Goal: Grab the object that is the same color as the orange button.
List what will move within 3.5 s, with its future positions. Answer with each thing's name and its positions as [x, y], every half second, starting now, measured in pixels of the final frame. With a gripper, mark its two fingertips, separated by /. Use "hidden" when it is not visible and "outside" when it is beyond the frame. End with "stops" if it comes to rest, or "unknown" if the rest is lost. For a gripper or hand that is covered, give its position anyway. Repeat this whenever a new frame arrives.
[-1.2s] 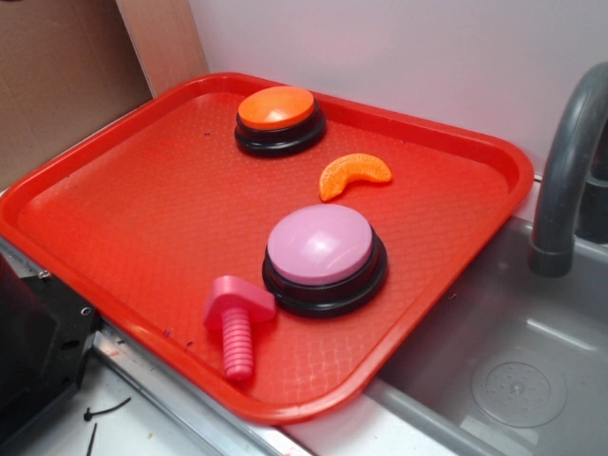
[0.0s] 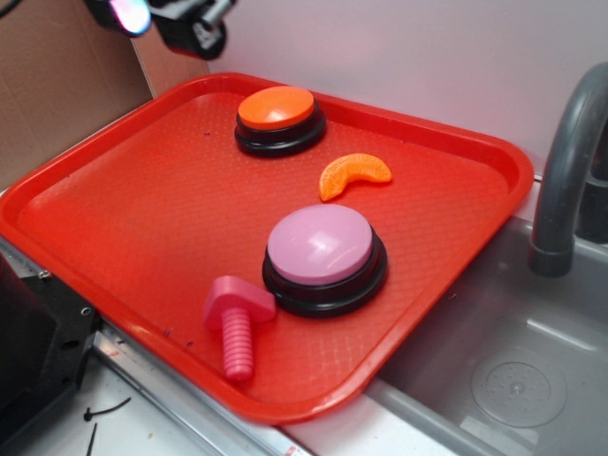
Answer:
orange toy fruit slice: [353, 173] [353, 173] [353, 173] [357, 173] [356, 173] [342, 160] [320, 123] hidden
robot's right gripper: [137, 43]/[195, 61] [249, 114]/[312, 132] [291, 161]/[354, 179] [305, 181]/[365, 199] [319, 187]/[353, 197] [305, 188]/[336, 199] [269, 88]/[301, 96] outside

